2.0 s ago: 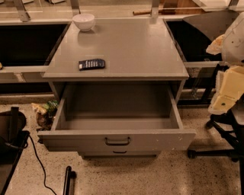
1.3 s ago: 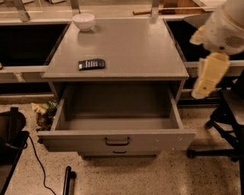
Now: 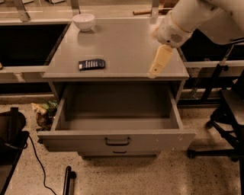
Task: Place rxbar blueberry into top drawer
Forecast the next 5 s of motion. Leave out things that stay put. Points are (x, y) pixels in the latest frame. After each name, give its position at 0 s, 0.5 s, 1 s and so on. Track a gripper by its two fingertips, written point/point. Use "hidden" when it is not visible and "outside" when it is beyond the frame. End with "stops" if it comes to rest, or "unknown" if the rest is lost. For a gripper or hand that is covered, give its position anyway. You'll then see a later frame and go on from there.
robot gripper: (151, 76)/(153, 35) (133, 68)/(138, 31) (123, 65)/(130, 30) (114, 64)/(124, 31) (100, 63)/(114, 32) (92, 64)/(108, 36) (90, 64)/(105, 38) (84, 67)/(99, 41) (79, 71)/(92, 45) (79, 73)/(92, 49) (82, 72)/(94, 53)

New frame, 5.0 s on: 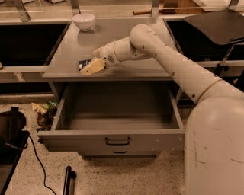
dark blue rxbar snack bar: (92, 64) (90, 65) (88, 66) (87, 62) (83, 53) (77, 54) (75, 54) (77, 70) (78, 87) (80, 92) (82, 97)
robot gripper: (82, 72)/(94, 53) (85, 69)/(92, 58) (86, 69)/(91, 59) (86, 64)/(90, 55) (81, 55)/(86, 45) (75, 56)/(80, 45) (73, 56)/(78, 45) (75, 73)/(79, 62) (76, 91)/(80, 79) (78, 95)/(83, 84) (79, 100)/(85, 89)

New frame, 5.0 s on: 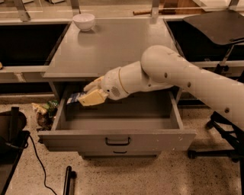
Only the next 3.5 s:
dark blue rxbar snack bar: (82, 97) (100, 107) (110, 109) (116, 107) (122, 104) (124, 105) (127, 106) (127, 108)
robot gripper: (79, 100)/(85, 89) (98, 109)/(105, 100) (109, 110)/(116, 102) (115, 108)/(122, 100) (120, 105)/(128, 98) (123, 106)/(129, 99) (125, 107)/(131, 101) (125, 109)/(131, 102)

